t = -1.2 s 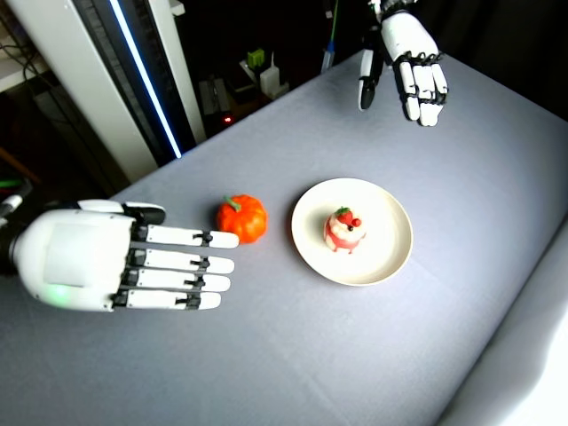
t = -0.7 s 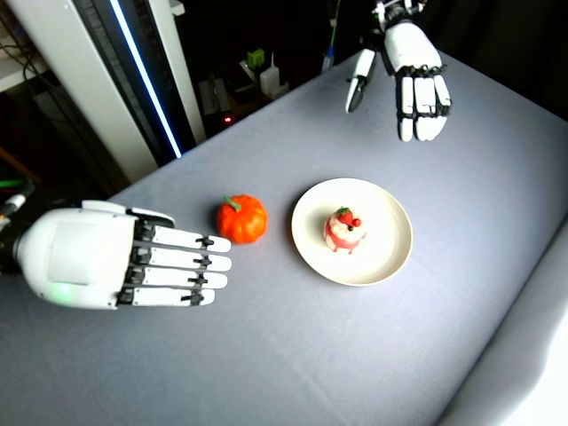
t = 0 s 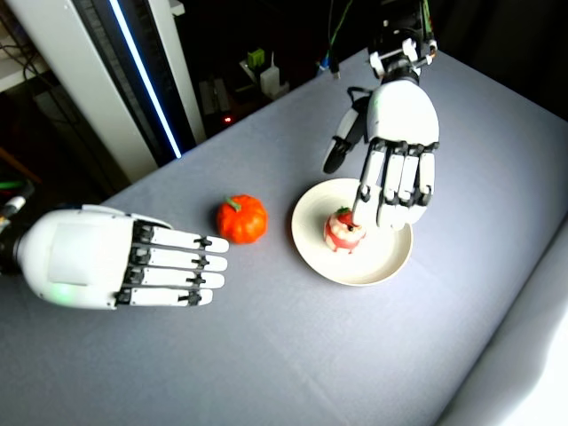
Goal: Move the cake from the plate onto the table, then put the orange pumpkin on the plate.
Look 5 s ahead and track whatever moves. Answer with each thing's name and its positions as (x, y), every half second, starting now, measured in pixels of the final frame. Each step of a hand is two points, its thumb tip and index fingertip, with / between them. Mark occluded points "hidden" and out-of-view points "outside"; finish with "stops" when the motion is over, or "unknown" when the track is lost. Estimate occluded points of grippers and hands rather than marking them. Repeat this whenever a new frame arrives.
small strawberry cake: (344, 231) (344, 231) (350, 210) (363, 171) (374, 141) (370, 141) stops
orange pumpkin: (241, 219) (241, 219) (241, 219) (241, 219) (241, 219) (241, 219) (241, 219) (245, 219) (264, 216) (298, 210) (331, 204)
left robot hand: (171, 230)/(226, 245) (179, 235)/(236, 242) (178, 236)/(236, 241) (178, 235)/(235, 239) (180, 233)/(236, 235) (195, 223)/(246, 219) (222, 209)/(265, 196) (225, 212)/(272, 198) (246, 214)/(295, 200) (286, 210)/(339, 198) (326, 207)/(383, 197)
right robot hand: (328, 170)/(359, 222) (328, 191)/(352, 242) (337, 189)/(358, 226) (352, 159)/(376, 185) (362, 129)/(388, 155) (354, 120)/(390, 144) (343, 101)/(399, 123) (346, 98)/(403, 117) (344, 97)/(400, 115) (343, 96)/(406, 105) (343, 94)/(411, 94)

